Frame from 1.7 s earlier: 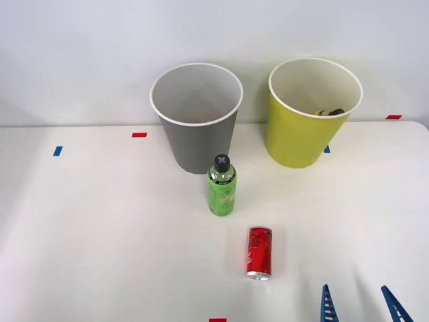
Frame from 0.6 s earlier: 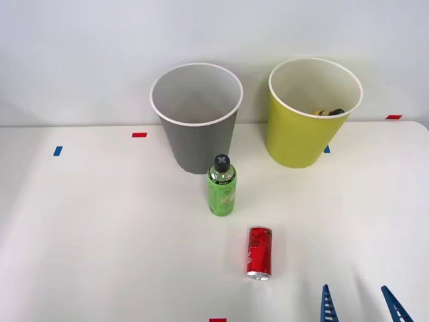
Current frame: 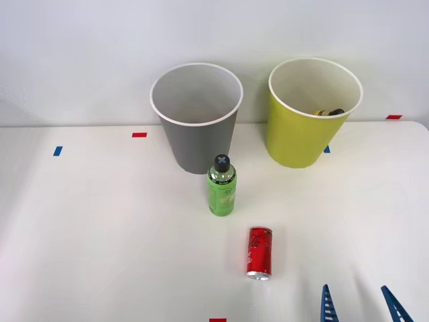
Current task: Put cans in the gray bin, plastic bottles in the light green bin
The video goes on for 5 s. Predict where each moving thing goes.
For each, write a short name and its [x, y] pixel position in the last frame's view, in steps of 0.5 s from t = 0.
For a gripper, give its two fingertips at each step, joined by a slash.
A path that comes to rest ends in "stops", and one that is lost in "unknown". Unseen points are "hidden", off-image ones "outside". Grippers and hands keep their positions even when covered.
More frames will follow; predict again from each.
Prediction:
robot's right gripper: [328, 288]/[382, 290] [325, 292]/[377, 293] [316, 282]/[368, 280] [304, 260]/[354, 257] [304, 265]/[351, 274] [287, 251]/[332, 267] [270, 233]/[317, 237] [259, 241]/[304, 249] [255, 236]/[299, 244] [254, 238]/[298, 253] [251, 235]/[293, 249]

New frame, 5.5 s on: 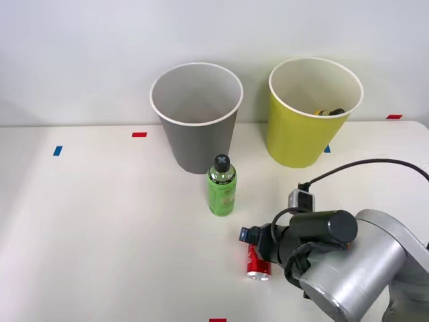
red soda can: [259, 253] [259, 253] [259, 253] [259, 253] [259, 253] [259, 253] [259, 253] [259, 253] [261, 254] [271, 254] [285, 254]
robot's right gripper: [247, 237]/[289, 250] [244, 233]/[285, 245] [246, 235]/[288, 246] [242, 238]/[283, 248] [243, 239]/[284, 248] [238, 242]/[280, 249] [239, 243]/[280, 249] [236, 241]/[276, 247] [248, 240]/[274, 242] [262, 240]/[267, 240] [277, 240]/[278, 240]

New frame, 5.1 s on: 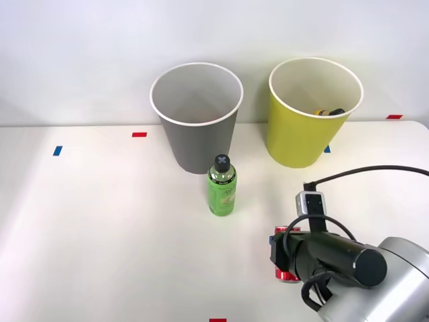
red soda can: [288, 254] [298, 220] [306, 185] [306, 143] [285, 92] [244, 68] [216, 61] [201, 61] [196, 84] [199, 112] hidden
robot's right gripper: [282, 238]/[283, 238] [294, 210]/[295, 210] [303, 168]/[304, 168] [306, 124]/[307, 124] [284, 70]/[285, 70] [240, 44]/[242, 45] [206, 36]/[207, 36] [195, 46]/[196, 46] [179, 45]/[202, 40] [170, 37]/[216, 30] [180, 25]/[228, 17]

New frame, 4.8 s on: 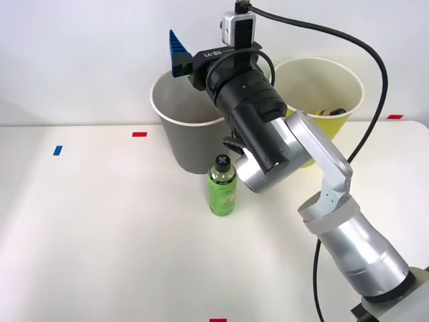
robot's right gripper: [174, 32]/[220, 25] [193, 36]/[243, 27] [253, 60]/[304, 56] [286, 103]/[334, 106] [315, 123]/[357, 136] [321, 176]/[372, 176] [325, 228]/[380, 224] [332, 271]/[390, 265] [316, 304]/[371, 295] [310, 306]/[365, 295] [311, 308]/[366, 296]

